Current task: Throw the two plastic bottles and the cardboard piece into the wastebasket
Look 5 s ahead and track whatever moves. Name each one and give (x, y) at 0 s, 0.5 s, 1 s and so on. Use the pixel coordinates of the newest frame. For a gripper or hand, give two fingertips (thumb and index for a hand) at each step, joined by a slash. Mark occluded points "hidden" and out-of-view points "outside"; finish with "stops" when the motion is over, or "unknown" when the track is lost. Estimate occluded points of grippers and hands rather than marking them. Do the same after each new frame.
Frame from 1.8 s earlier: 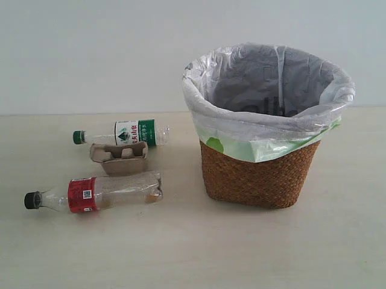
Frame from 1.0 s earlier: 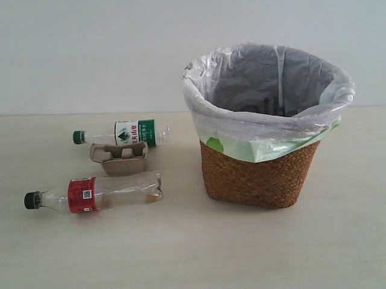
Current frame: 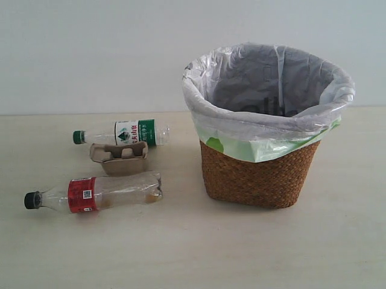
clear bottle with red label: (98, 193) (98, 193) (98, 194) (98, 195) (86, 165) (58, 87) hidden hidden (8, 73) (137, 47) (238, 53)
robot's left gripper: outside (38, 175)/(37, 192) (63, 157)/(64, 202) (83, 175)/(82, 218) (80, 181)/(83, 209) (24, 96)/(49, 118) outside outside outside outside outside

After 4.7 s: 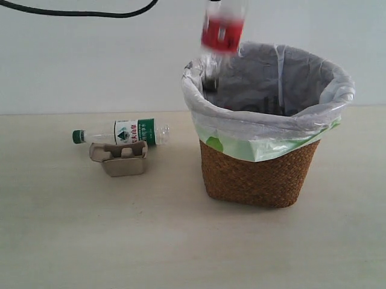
clear bottle with red label: (223, 30) (248, 69) (272, 107) (282, 123) (282, 123) (282, 123) (282, 123) (282, 123) (282, 123) (282, 123) hidden
brown cardboard tray: (120, 158) (120, 158) (120, 158) (120, 158) (117, 160) (111, 163) (91, 151) (57, 103) (82, 91) (157, 30) hidden
robot's left gripper: outside outside (28, 108)/(58, 115) (103, 133)/(122, 155) (123, 141)/(124, 169) (129, 153)/(129, 177) (108, 159)/(110, 171) outside/(5, 66) outside/(20, 74) outside (118, 8)/(164, 25)

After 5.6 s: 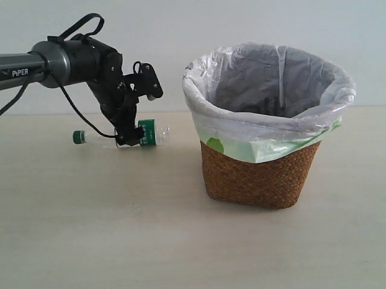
clear bottle with green label: (124, 134) (124, 134) (119, 137) (49, 86) (6, 36) (195, 7) (217, 72) (232, 119) stops
robot's left gripper: (121, 105)/(135, 142) (126, 114)/(138, 150) (120, 130)/(126, 151) (43, 74)/(66, 94) outside/(2, 50) outside outside/(237, 0) (189, 41)/(191, 41) (99, 53)/(100, 54) outside outside

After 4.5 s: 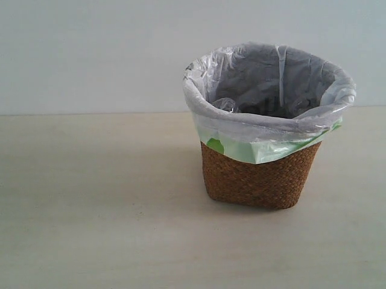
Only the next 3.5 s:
clear bottle with green label: (232, 119) (232, 119) (232, 119) (232, 119) (232, 119) (230, 120) (224, 121) (218, 121)
wicker wastebasket with plastic liner: (265, 125) (265, 125) (265, 125) (265, 125) (265, 125) (262, 125) (253, 124) (245, 123)
human hand: outside outside outside outside outside (125, 101)/(180, 92) (154, 111)/(196, 101) (182, 120)/(211, 111)

